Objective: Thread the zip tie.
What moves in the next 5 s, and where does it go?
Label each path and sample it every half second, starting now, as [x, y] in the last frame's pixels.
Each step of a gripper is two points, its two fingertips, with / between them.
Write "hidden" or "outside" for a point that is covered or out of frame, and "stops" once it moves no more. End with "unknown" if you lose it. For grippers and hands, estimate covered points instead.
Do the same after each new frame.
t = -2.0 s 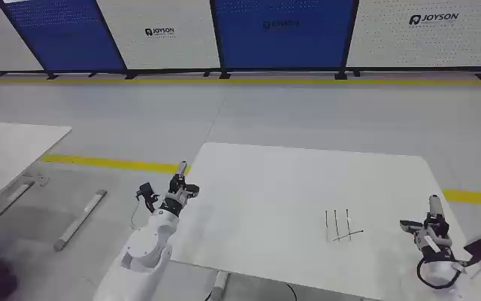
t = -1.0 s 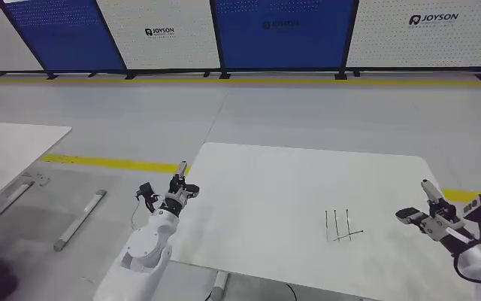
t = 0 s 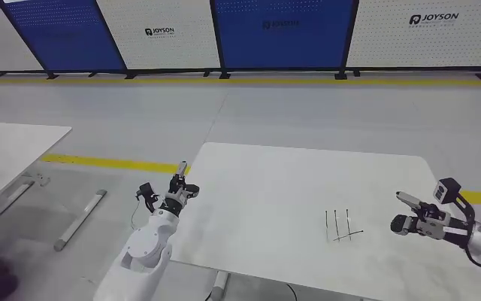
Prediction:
robot's right gripper: [398, 193]/[391, 224] [399, 193]/[391, 223] [399, 193]/[391, 223] [395, 196]/[390, 225] [368, 209]/[374, 237] [363, 214]/[372, 234] [363, 219]/[374, 232] [356, 218]/[365, 233] [353, 221]/[362, 236] [354, 227]/[358, 235] [356, 228]/[359, 235]

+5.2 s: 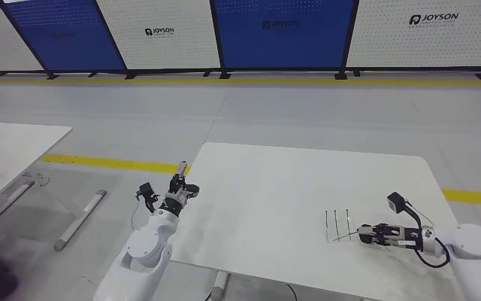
black zip tie: [348, 236] [351, 233] [350, 214] [333, 201] [309, 200] [310, 200] [302, 199] [289, 197] [281, 196] stops
robot's left gripper: [194, 185]/[184, 160] [194, 185]/[184, 160] [194, 185]/[184, 160] [194, 185]/[184, 160] [194, 182]/[185, 157] [235, 197]/[236, 173] [257, 210]/[264, 189] [267, 214]/[273, 192] [273, 212]/[276, 189] [278, 205]/[281, 182] [279, 202]/[279, 180]
robot's right gripper: [356, 230]/[359, 234] [358, 229]/[359, 229] [364, 212]/[364, 212] [346, 200]/[346, 201] [321, 199]/[321, 199] [321, 199]/[321, 199] [304, 198]/[304, 198] [300, 197]/[300, 197] [291, 196]/[291, 197] stops

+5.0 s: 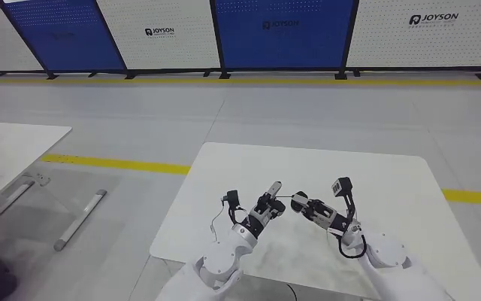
black zip tie: [281, 196] [281, 196] [281, 196] [278, 195] [274, 190] [274, 192] [279, 197] [278, 197] [280, 198] [280, 198] [270, 186]
robot's left gripper: [279, 202]/[279, 180] [282, 191]/[282, 191] [281, 190]/[281, 190] [279, 189]/[279, 189] [272, 184]/[272, 184] [272, 184]/[272, 184] [278, 190]/[278, 190] [278, 191]/[278, 190] [280, 191]/[280, 191] [280, 191]/[280, 191] [274, 186]/[274, 186]
robot's right gripper: [291, 196]/[291, 197] [291, 196]/[291, 197] [291, 196]/[291, 197] [298, 191]/[292, 202] [327, 185]/[311, 202] [327, 185]/[311, 202] [327, 185]/[311, 202] [327, 185]/[311, 202] [327, 185]/[311, 202] [325, 186]/[317, 201] [333, 183]/[332, 198]

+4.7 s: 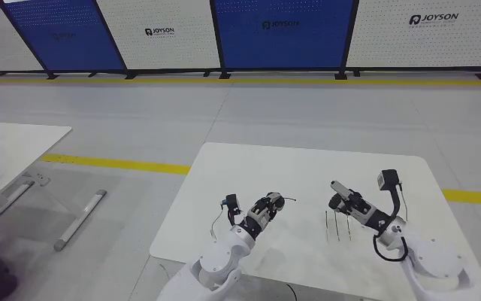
black zip tie: [280, 198] [264, 178] [261, 178] [269, 196] [268, 175] [273, 192] [277, 204] stops
robot's left gripper: [280, 191]/[280, 191] [263, 171]/[263, 170] [260, 171]/[260, 170] [269, 190]/[269, 190] [267, 167]/[267, 167] [269, 179]/[269, 179] [278, 198]/[278, 197] stops
robot's right gripper: [332, 184]/[331, 199] [333, 183]/[332, 198] [333, 183]/[332, 198] [333, 183]/[332, 198] [333, 183]/[332, 198] [333, 183]/[332, 198] [333, 183]/[332, 198] [329, 189]/[346, 197] [331, 209]/[364, 203] [318, 222]/[350, 214] [317, 221]/[348, 216]

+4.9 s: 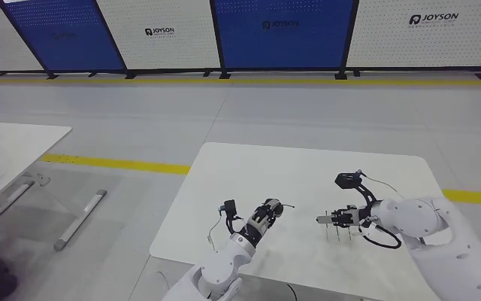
black zip tie: [337, 226] [337, 226] [337, 226] [337, 226] [337, 226] [338, 225] [342, 219] [346, 213] [348, 206] [342, 199] [340, 196]
robot's right gripper: [317, 221]/[348, 216] [317, 219]/[348, 217] [328, 219]/[343, 220] [331, 223]/[346, 224] [328, 225]/[343, 226] [327, 225]/[340, 226] [333, 225]/[334, 225] [338, 219]/[338, 219] [345, 206]/[345, 206] [337, 192]/[337, 192] [337, 192]/[337, 192]

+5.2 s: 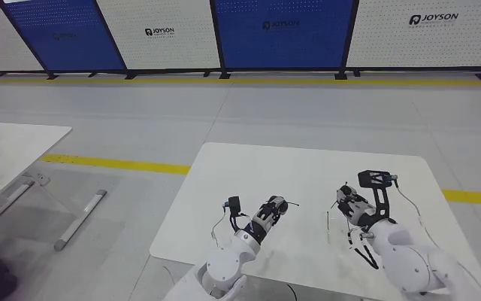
black zip tie: [340, 196] [340, 196] [333, 194] [325, 193] [321, 192] stops
robot's right gripper: [337, 192]/[337, 192] [337, 192]/[337, 192] [327, 189]/[328, 189] [323, 190]/[324, 190] [319, 187]/[319, 187] stops

